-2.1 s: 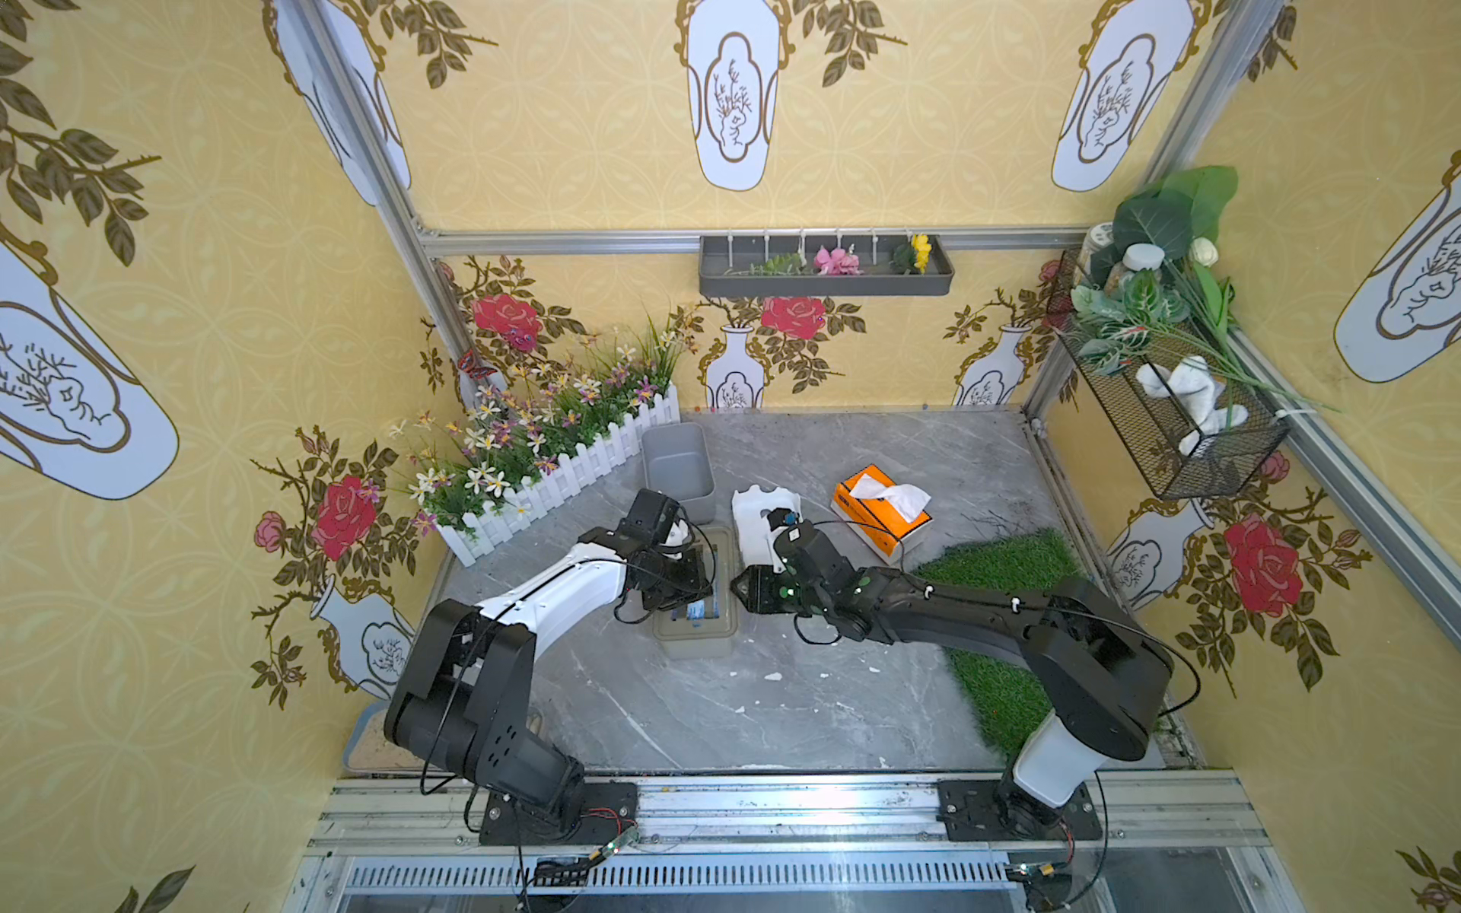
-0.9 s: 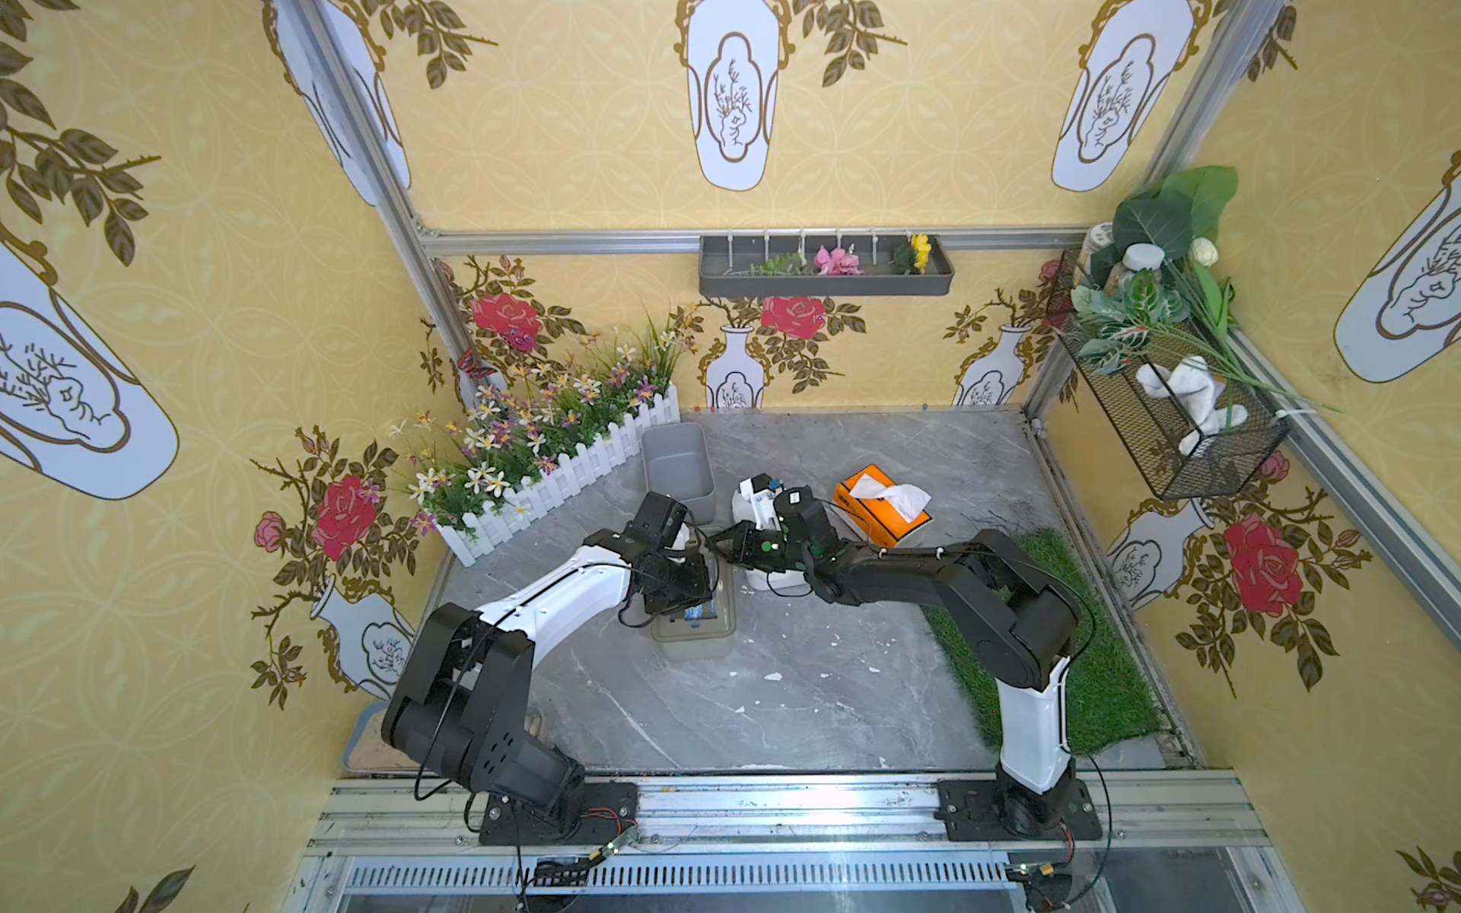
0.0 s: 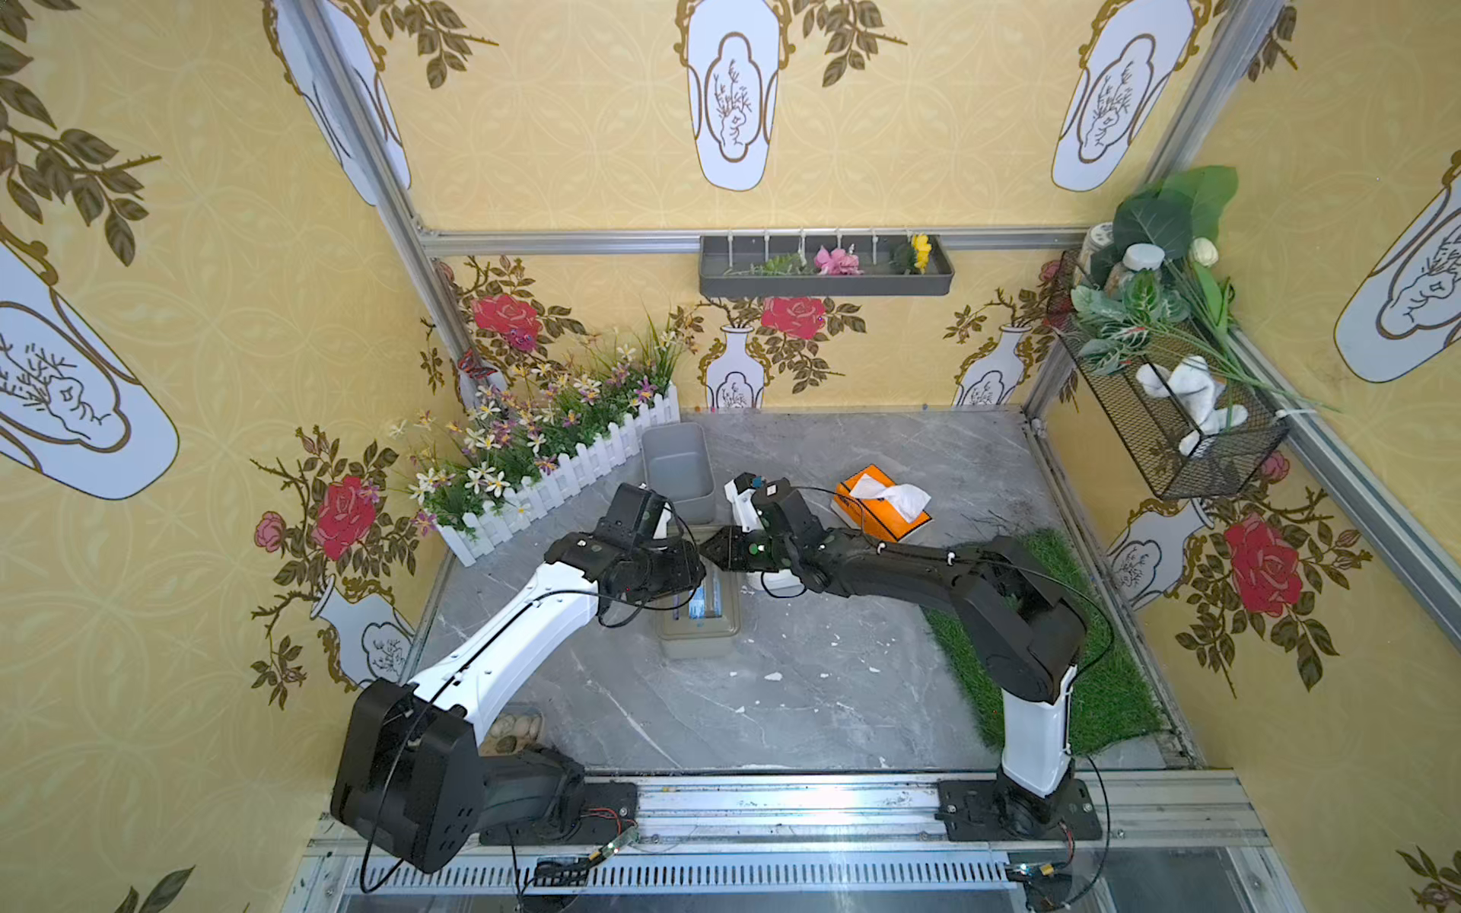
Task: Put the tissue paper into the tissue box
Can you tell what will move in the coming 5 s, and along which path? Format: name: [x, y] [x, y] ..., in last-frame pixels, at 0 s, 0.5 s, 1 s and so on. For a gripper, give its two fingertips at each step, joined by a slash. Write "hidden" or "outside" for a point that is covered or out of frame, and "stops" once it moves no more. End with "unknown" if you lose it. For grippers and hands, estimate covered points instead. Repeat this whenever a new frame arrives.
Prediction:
left gripper: [705, 571]/[701, 582] [698, 567]/[693, 578] [691, 584]/[686, 595] [669, 595]/[665, 604] [614, 557]/[612, 566] [605, 568]/[603, 577] [603, 568]/[601, 577] [606, 568]/[604, 577] [608, 568]/[606, 577] [602, 565]/[599, 574] [589, 548]/[587, 557]
right gripper: [699, 543]/[701, 552] [697, 528]/[699, 537] [700, 526]/[702, 535] [688, 545]/[694, 559] [642, 584]/[660, 612] [632, 600]/[653, 632] [623, 608]/[646, 640] [625, 617]/[650, 646] [646, 638]/[675, 667] [656, 643]/[683, 668] [669, 625]/[696, 653]

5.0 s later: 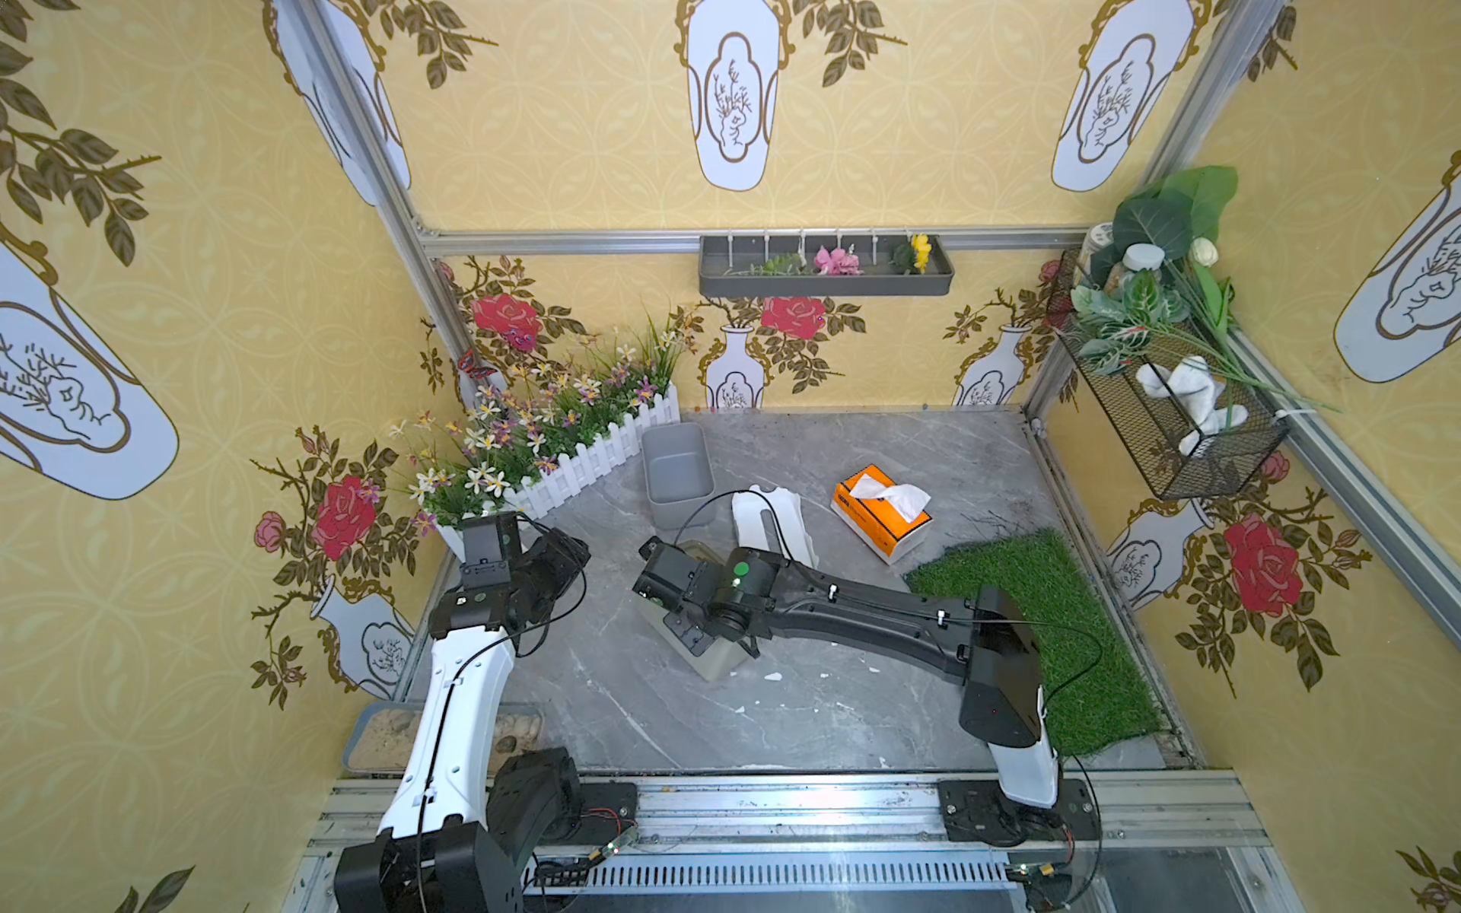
beige tissue box: [705, 609] [667, 585] [628, 582] [632, 578] [636, 587] stops
white slotted lid: [774, 536] [774, 536] [774, 536] [786, 532] [804, 525] stops
left gripper: [589, 548]/[587, 557] [584, 541]/[581, 550] [582, 543]/[580, 552] [584, 549]/[582, 558] [589, 559]/[586, 568] [594, 566]/[592, 575] [601, 571]/[598, 580] [607, 582]/[605, 591] stops
right gripper: [669, 625]/[696, 653] [674, 567]/[684, 590] [664, 559]/[668, 568] [674, 566]/[679, 575] [678, 582]/[682, 591] [673, 586]/[681, 599] [653, 574]/[669, 593] [637, 581]/[653, 598] stops

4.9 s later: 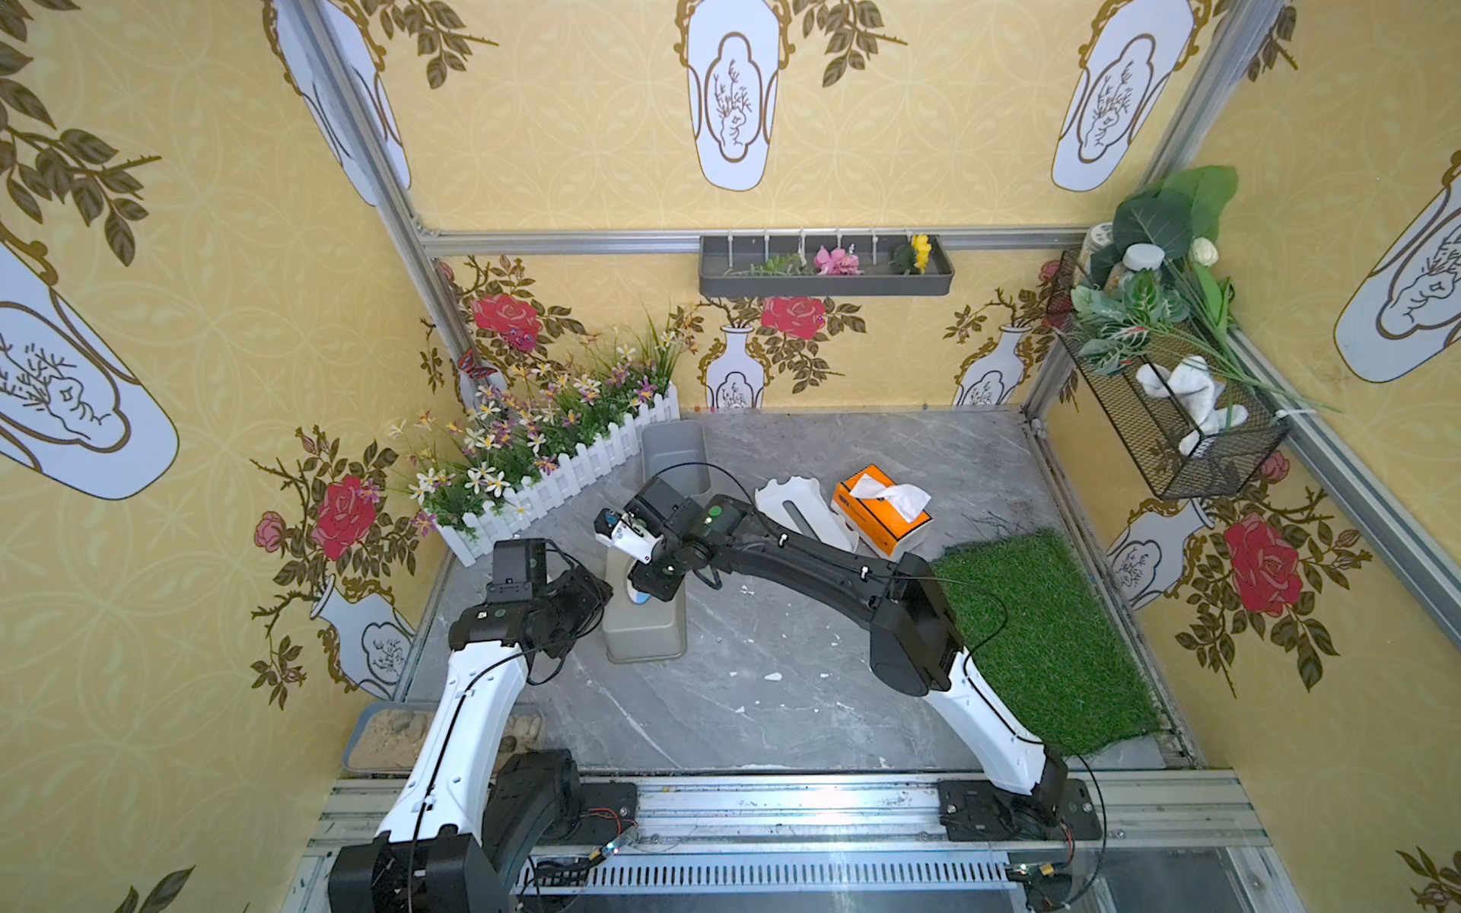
beige tissue box: [644, 593] [644, 593] [647, 593] [651, 595] [655, 598] [662, 622] stops
blue and white tissue pack: [644, 587] [644, 587] [646, 587] hidden hidden hidden [663, 619] stops
right gripper: [632, 582]/[653, 598] [630, 590]/[647, 600] [636, 586]/[652, 598] [637, 591]/[655, 605] [637, 600]/[657, 614] [647, 619]/[668, 635] stops

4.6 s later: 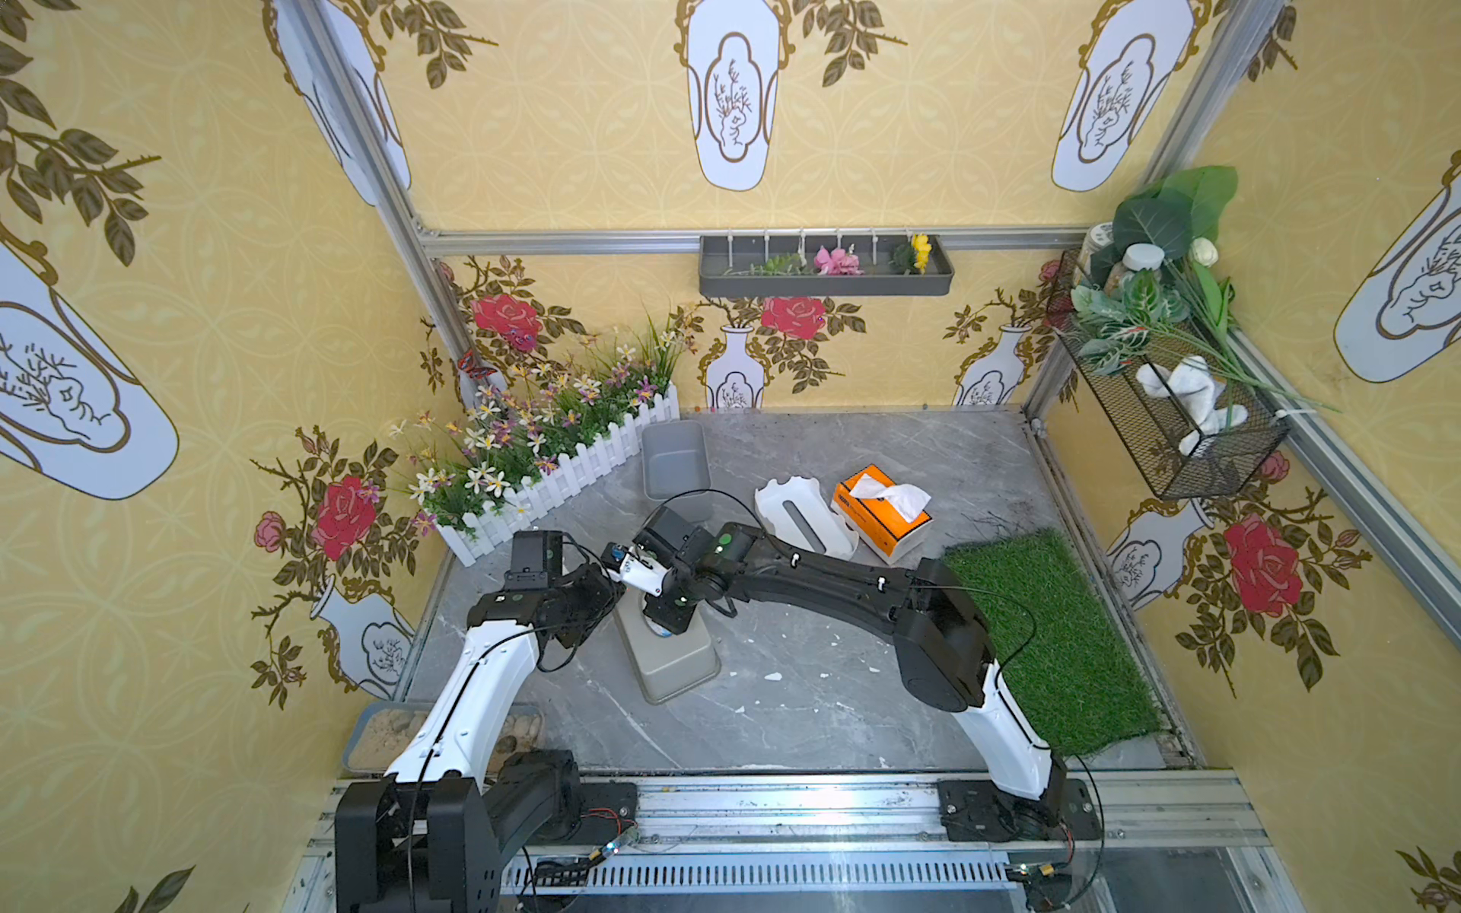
left gripper: [625, 584]/[623, 593] [625, 584]/[623, 593] [625, 584]/[623, 593] [625, 584]/[623, 593] [625, 583]/[623, 592] [625, 582]/[623, 591] [624, 582]/[621, 591] [618, 569]/[615, 578] [633, 610]/[629, 619] [675, 661]/[669, 670] [669, 660]/[663, 670]
right gripper: [648, 616]/[669, 630] [649, 615]/[670, 628] [650, 614]/[671, 626] [650, 614]/[670, 627] [648, 615]/[669, 629] [646, 616]/[667, 632] [646, 616]/[667, 632] [655, 596]/[676, 612] [657, 533]/[676, 549] [639, 533]/[659, 545] [666, 549]/[686, 561]

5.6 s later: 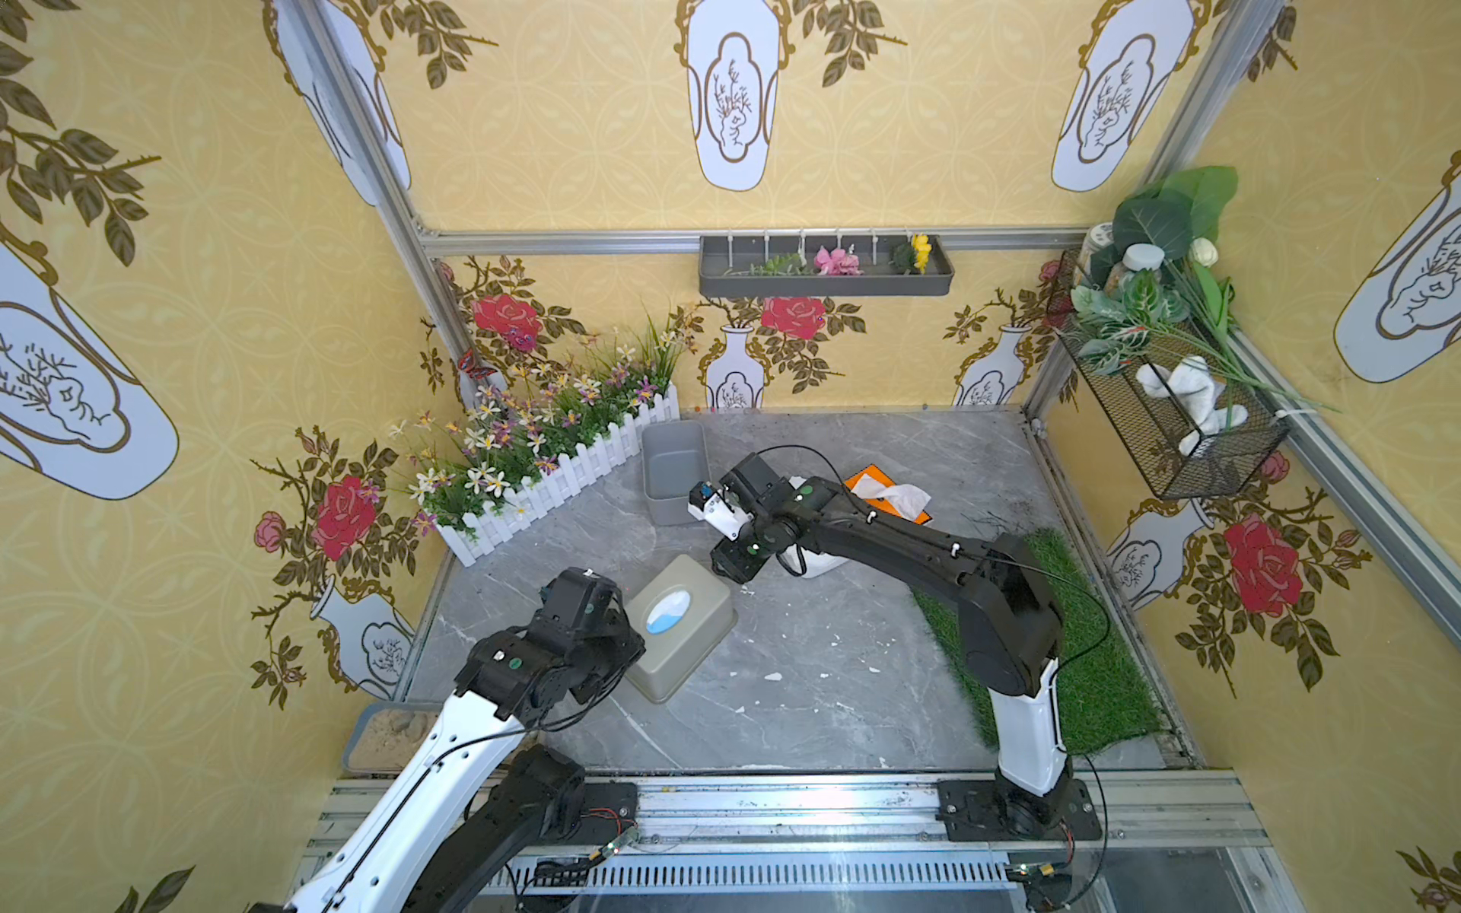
left gripper: [644, 641]/[639, 653] [633, 603]/[629, 614] [615, 597]/[613, 606] [620, 596]/[618, 605] [622, 596]/[620, 605] [623, 596]/[621, 605] [626, 596]/[624, 605] [631, 591]/[628, 600] [635, 588]/[633, 597] [643, 590]/[640, 599] [652, 596]/[650, 605]
right gripper: [715, 566]/[733, 580] [674, 592]/[698, 606] [655, 610]/[677, 623] [651, 611]/[672, 624] [651, 614]/[671, 629] [652, 606]/[674, 623] [653, 596]/[673, 613] [654, 605]/[673, 621] [655, 615]/[673, 631] [657, 619]/[675, 635] [663, 624]/[680, 639]

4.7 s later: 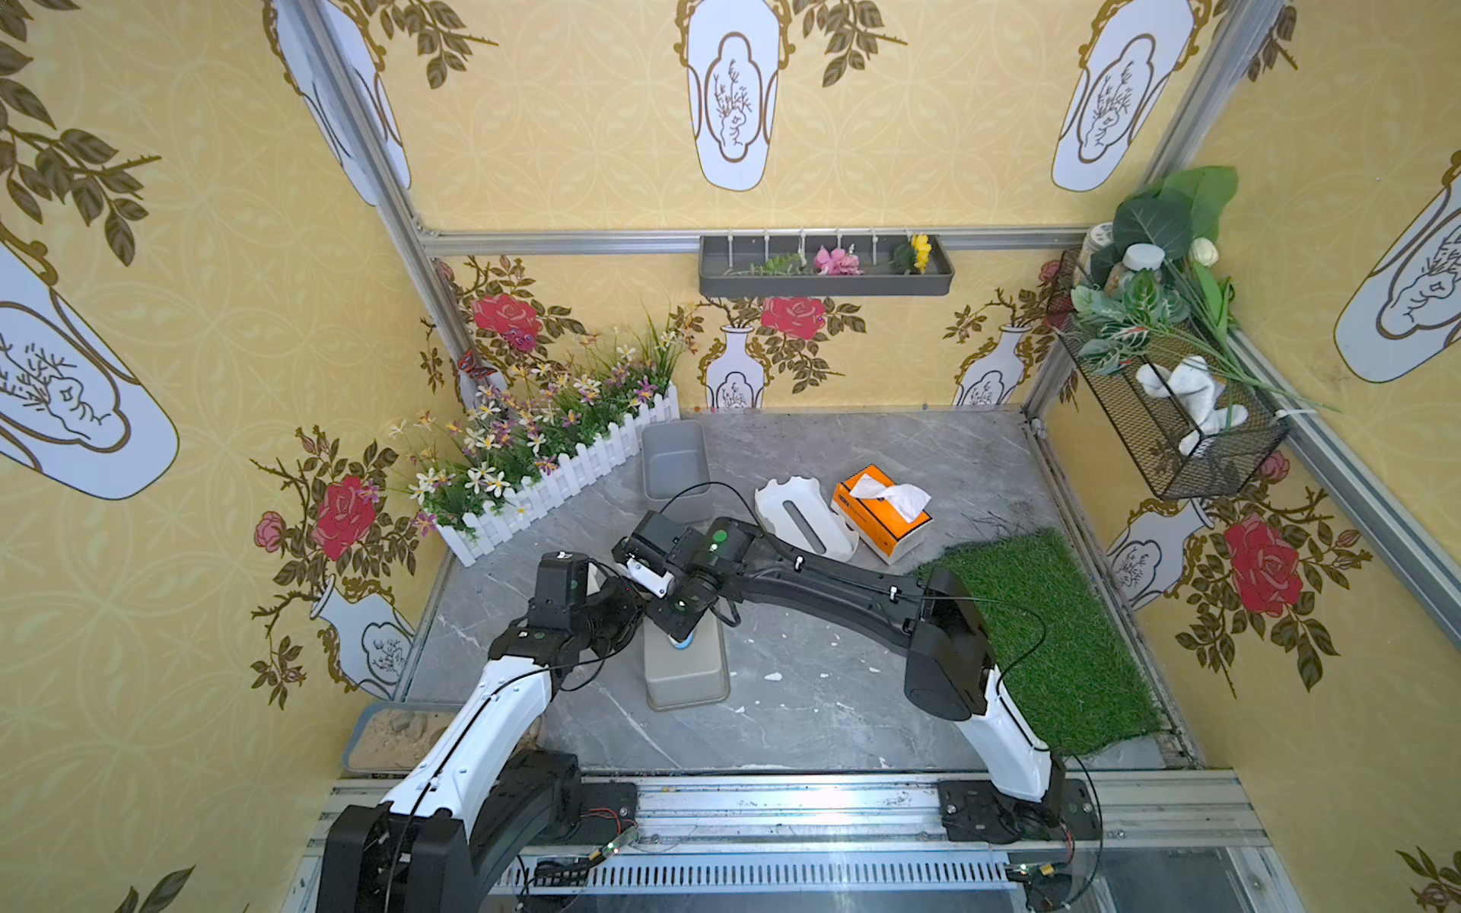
left gripper: [648, 596]/[646, 605] [654, 596]/[651, 605] [657, 594]/[654, 603] [661, 588]/[659, 597] [664, 584]/[662, 593] [664, 584]/[662, 593] [664, 586]/[662, 595] [664, 587]/[662, 596] [664, 587]/[662, 596] [664, 582]/[662, 591] [638, 547]/[637, 559]
right gripper: [660, 621]/[678, 637] [665, 626]/[682, 640] [667, 629]/[683, 644] [677, 618]/[695, 636] [681, 611]/[701, 629] [675, 616]/[693, 633] [672, 622]/[688, 638] [673, 637]/[686, 649] [680, 639]/[689, 649] [693, 618]/[702, 627] [721, 604]/[730, 618]

